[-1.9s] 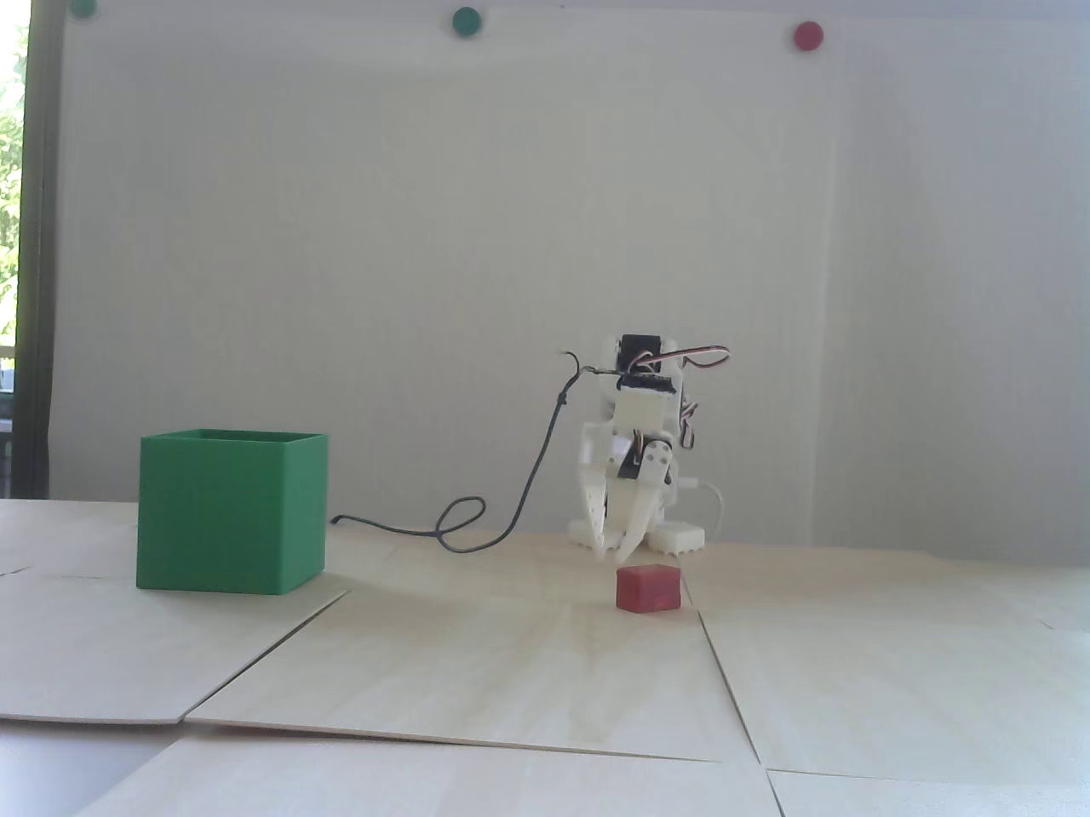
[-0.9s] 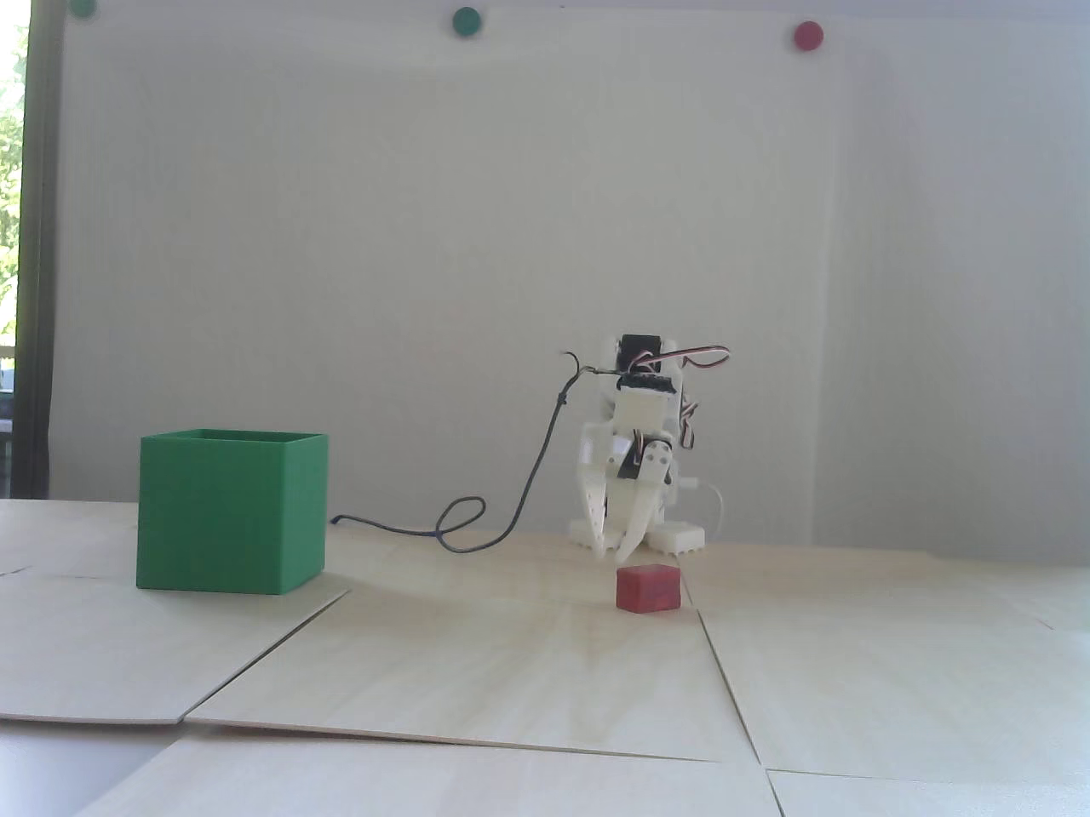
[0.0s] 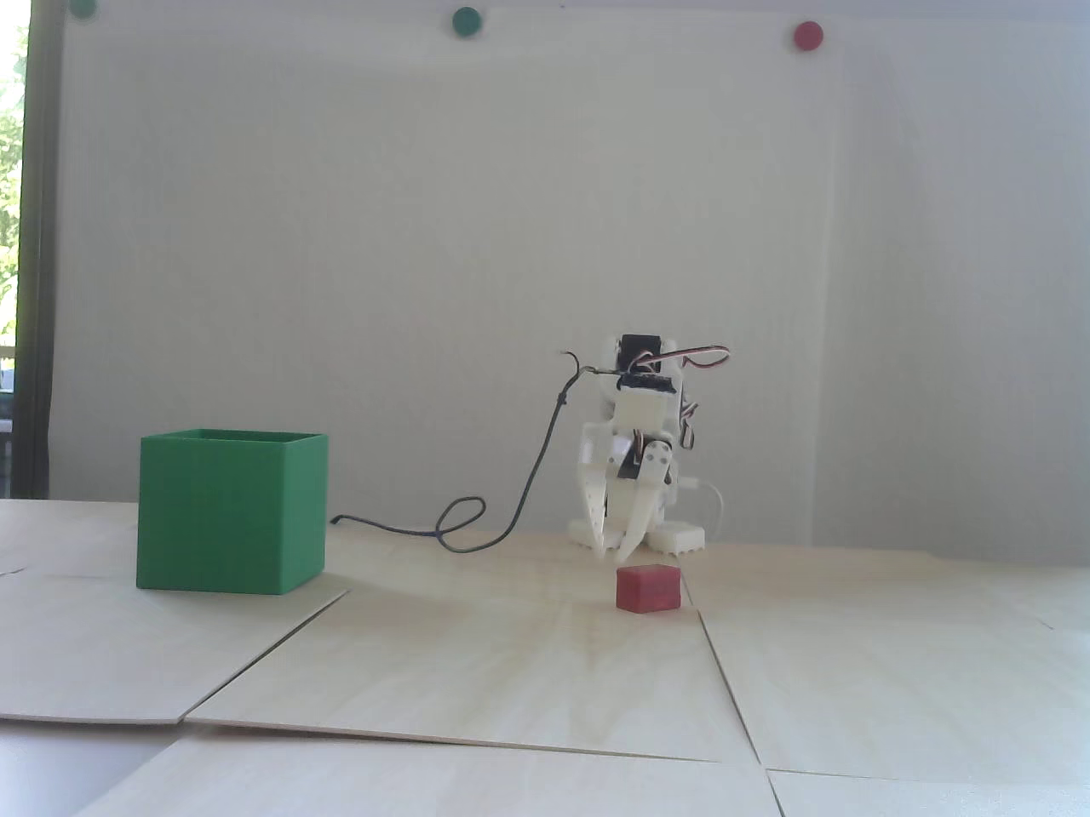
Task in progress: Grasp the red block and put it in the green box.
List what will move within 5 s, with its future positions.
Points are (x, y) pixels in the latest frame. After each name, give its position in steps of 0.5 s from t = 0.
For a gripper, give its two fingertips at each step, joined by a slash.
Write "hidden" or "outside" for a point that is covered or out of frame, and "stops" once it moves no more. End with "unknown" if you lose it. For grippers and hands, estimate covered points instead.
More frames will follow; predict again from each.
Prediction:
gripper: (610, 550)/(610, 550) (610, 550)/(610, 550) (610, 550)/(610, 550) (611, 509)/(611, 509) (607, 478)/(607, 478) (598, 517)/(598, 517) (557, 525)/(557, 525) (575, 528)/(575, 528) (521, 558)/(521, 558) (552, 548)/(552, 548) (616, 534)/(616, 534)

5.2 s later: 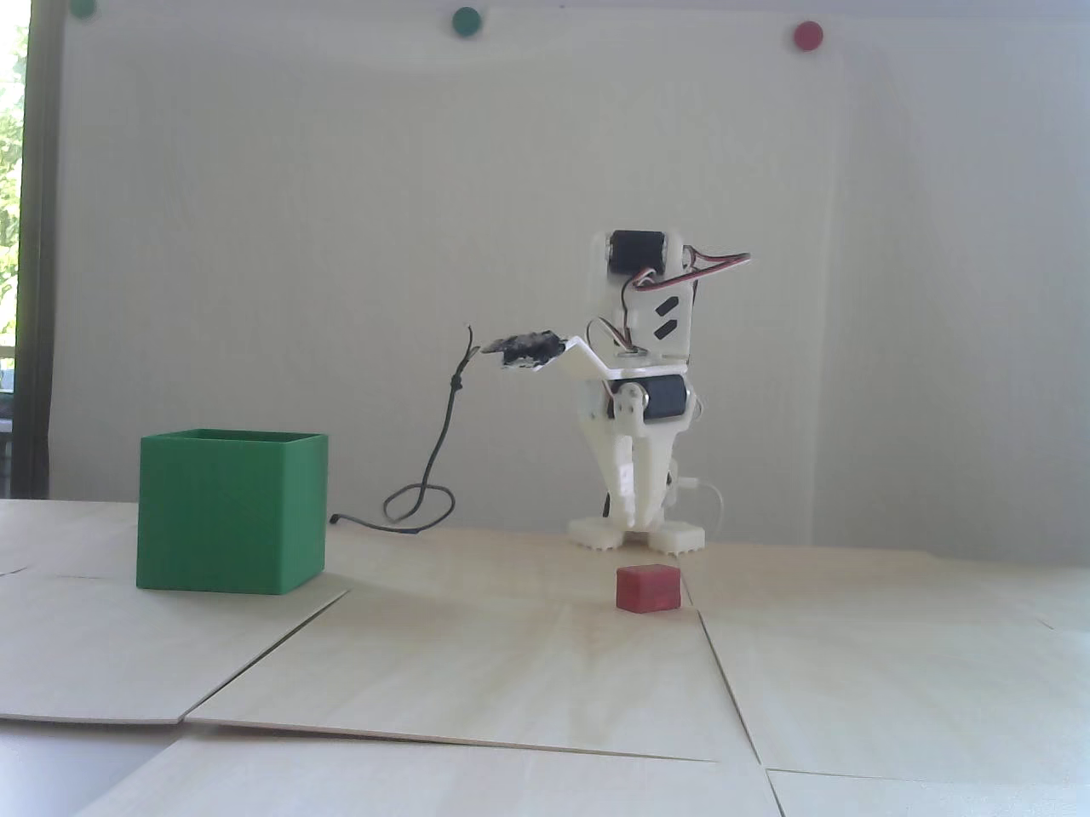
red block: (649, 589) (649, 589) (649, 589) (649, 589) (646, 587) (643, 586) (643, 586) (644, 586) (643, 580) (597, 491) (552, 402)
gripper: (612, 536)/(612, 536) (599, 562)/(637, 572) (598, 577)/(637, 590) (575, 600)/(610, 613) (574, 597)/(583, 600) (583, 601)/(614, 612) (618, 605)/(663, 614) (623, 607)/(673, 611) (625, 606)/(655, 609) (626, 590)/(655, 593) (510, 409)/(533, 409)

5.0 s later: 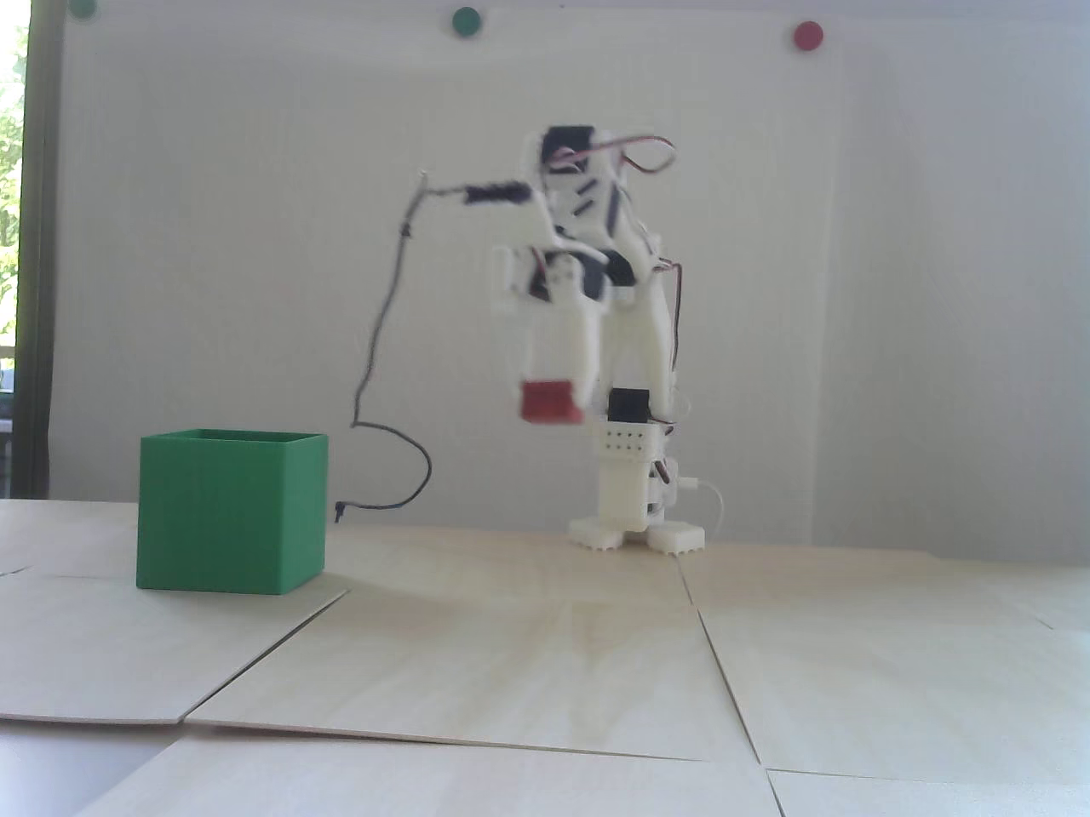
red block: (552, 402) (428, 358) (305, 314) hidden hidden hidden hidden hidden hidden hidden hidden
gripper: (510, 409)/(533, 409) (340, 349)/(352, 351) (259, 293)/(270, 292) (225, 269)/(235, 266) (227, 268)/(230, 267) (367, 311)/(367, 311) (597, 344)/(597, 344) (606, 475)/(606, 475) (613, 549)/(614, 549) (631, 553)/(632, 553) (631, 553)/(632, 553)

